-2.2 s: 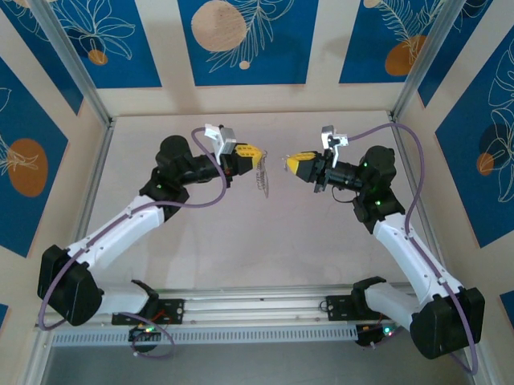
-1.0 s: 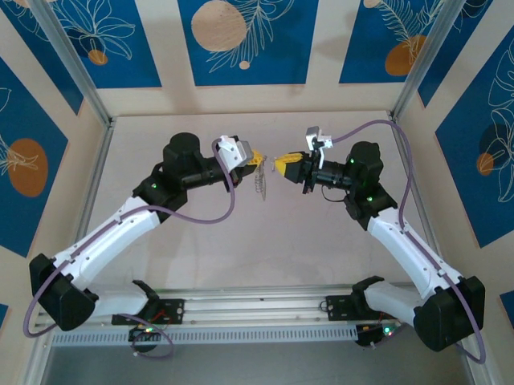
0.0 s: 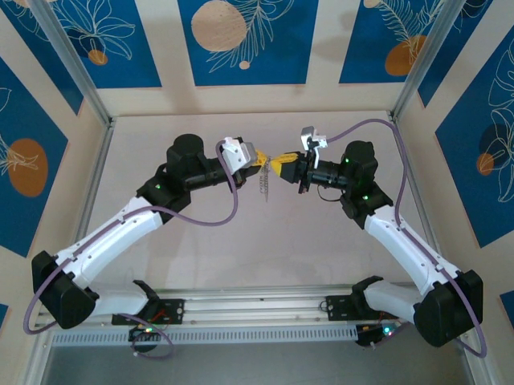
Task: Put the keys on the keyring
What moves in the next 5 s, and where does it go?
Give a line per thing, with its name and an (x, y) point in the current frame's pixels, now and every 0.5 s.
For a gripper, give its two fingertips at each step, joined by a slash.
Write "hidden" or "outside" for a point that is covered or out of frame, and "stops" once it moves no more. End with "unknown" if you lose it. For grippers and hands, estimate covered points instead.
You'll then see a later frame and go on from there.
metal keyring holder with rings: (264, 178) (266, 179) (266, 179) (269, 177) (273, 175) (276, 174) (278, 172) (279, 170) (280, 168) (282, 163) (281, 153)
small purple key: (271, 165) (273, 164) (271, 164) (274, 163) (277, 162) (283, 161) (285, 160) (284, 157) (284, 154) (288, 151) (290, 150)
robot's left gripper: (266, 159)/(266, 159) (267, 159)/(267, 160) (268, 160)/(268, 160) (269, 156)/(269, 156) (272, 155)/(272, 155) (278, 153)/(278, 153) (276, 144)/(276, 144) (277, 141)/(277, 141) (276, 140)/(276, 140) (271, 137)/(273, 141) (261, 130)/(266, 141)
robot's right gripper: (271, 162)/(272, 162) (275, 160)/(275, 160) (274, 159)/(274, 158) (279, 156)/(280, 156) (278, 158)/(278, 158) (301, 157)/(304, 153) (294, 148)/(298, 143) (285, 141)/(288, 135) (282, 141)/(282, 140) (284, 140)/(285, 140) (288, 130)/(288, 130)

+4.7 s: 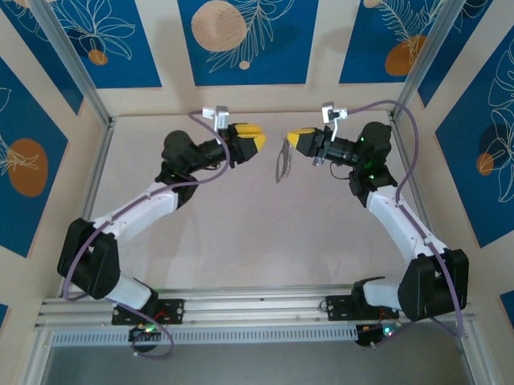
metal keyring holder with rings: (283, 161) (280, 158) (272, 169) (266, 171) (266, 167) (268, 165) (270, 166) (270, 163) (272, 161) stops
small purple key: (289, 150) (287, 152) (280, 157) (276, 160) (276, 159) (276, 158) (277, 155) (277, 147) (278, 146) (277, 143) (275, 142)
robot's left gripper: (262, 130)/(265, 137) (260, 132)/(264, 144) (262, 139)/(265, 149) (265, 135)/(266, 143) (266, 139)/(267, 143) (267, 141)/(268, 144) (270, 143)/(270, 143) (269, 137)/(269, 137) stops
robot's right gripper: (288, 135)/(288, 135) (285, 133)/(285, 133) (275, 145)/(275, 145) (272, 146)/(272, 146) (272, 145)/(272, 145) (272, 144)/(272, 144) (272, 144)/(272, 143) (288, 147)/(291, 142) (282, 149)/(288, 143) (273, 148)/(279, 142) (273, 148)/(280, 140)

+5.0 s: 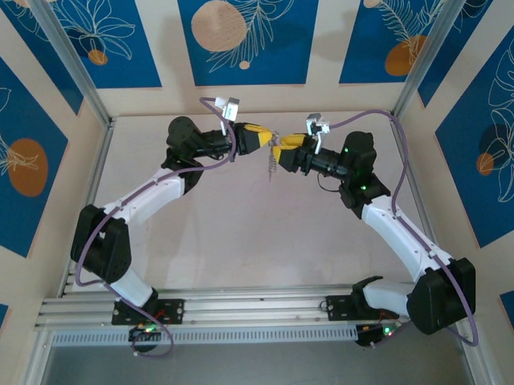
metal keyring holder with rings: (272, 158) (271, 160) (268, 162) (264, 163) (267, 159) (278, 149) (277, 148) (276, 147) (276, 150) (272, 155) (274, 154)
robot's right gripper: (273, 148)/(280, 140) (272, 144)/(278, 138) (273, 147)/(273, 146) (267, 154)/(267, 153) (271, 160)/(277, 153) (292, 136)/(297, 130) (282, 126)/(285, 120) (279, 126)/(281, 121) (276, 127)/(278, 123) (277, 127)/(277, 126) (283, 127)/(283, 127)

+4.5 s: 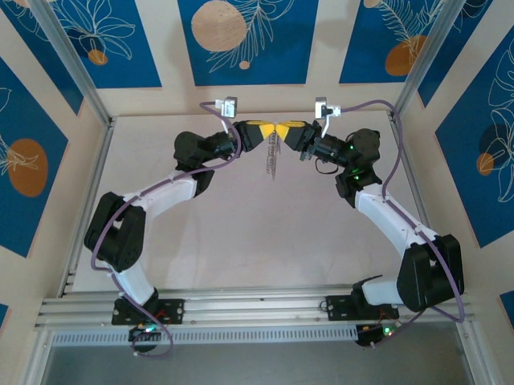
metal keyring holder with rings: (272, 155) (274, 154) (275, 154) (276, 154) (274, 157) (269, 157) (269, 154) (277, 156) (277, 159) (270, 160) (260, 156)
robot's left gripper: (274, 127)/(274, 127) (273, 125)/(272, 129) (264, 118)/(265, 124) (262, 120)/(262, 126) (267, 128)/(267, 132) (272, 133)/(272, 136) (274, 134)/(274, 134) stops
robot's right gripper: (277, 127)/(277, 126) (283, 127)/(283, 127) (280, 123)/(280, 123) (279, 131)/(279, 131) (274, 133)/(274, 133) (273, 134)/(273, 134) (275, 133)/(274, 131) (288, 142)/(290, 138) (277, 147)/(281, 142) (277, 143)/(278, 142) (271, 150)/(271, 149)

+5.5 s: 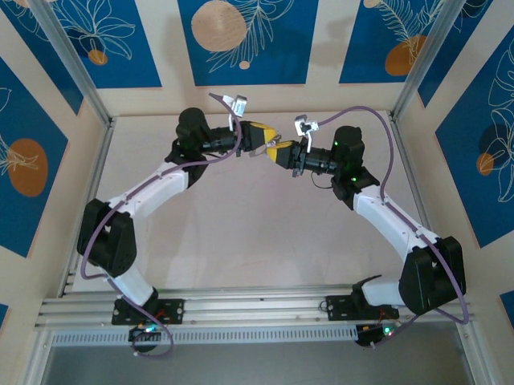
metal keyring holder with rings: (263, 148) (265, 152) (264, 150) (267, 151) (270, 153) (272, 152) (274, 152) (277, 148) (270, 149) (272, 151) (267, 156)
small purple key: (272, 144) (274, 142) (274, 142) (275, 140) (278, 144) (276, 142) (274, 141) (279, 135) (280, 138) (279, 143) (277, 145)
robot's left gripper: (275, 133)/(275, 133) (272, 131)/(272, 131) (274, 129)/(274, 129) (274, 128)/(274, 128) (273, 126)/(273, 126) (273, 125)/(273, 125) (273, 125)/(273, 125) (270, 124)/(273, 125) (253, 112)/(258, 116) (262, 119)/(265, 124) (265, 125)/(267, 129)
robot's right gripper: (268, 150)/(268, 150) (269, 149)/(270, 149) (269, 150)/(271, 148) (295, 142)/(298, 139) (283, 125)/(286, 123) (278, 124)/(280, 123) (276, 125)/(276, 125) (280, 123)/(281, 123) (280, 121)/(280, 121) (278, 129)/(278, 129) (275, 130)/(275, 130)

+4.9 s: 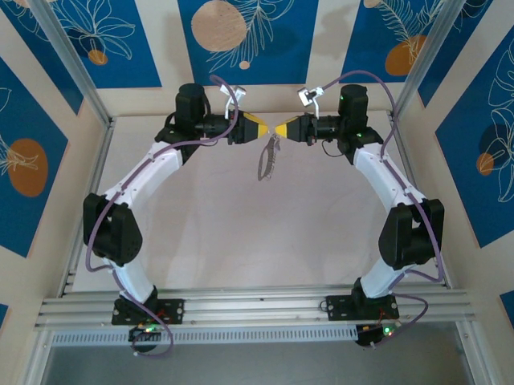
metal keyring holder with rings: (267, 156) (267, 156) (269, 156) (271, 156) (272, 156) (269, 153) (274, 151) (278, 151) (273, 148) (271, 145) (269, 149)
robot's left gripper: (265, 125)/(267, 129) (267, 127)/(269, 130) (271, 128)/(273, 130) (272, 128)/(273, 130) (272, 129)/(273, 130) (273, 130)/(273, 130) (278, 131)/(278, 131) (277, 124)/(277, 124) stops
robot's right gripper: (276, 129)/(276, 129) (274, 130)/(274, 130) (273, 131)/(273, 131) (274, 130)/(274, 130) (276, 129)/(276, 129) (276, 129)/(276, 129) (279, 127)/(279, 125) (295, 135)/(298, 133) (281, 146)/(288, 142) (279, 140)/(287, 136) (278, 138)/(279, 137)

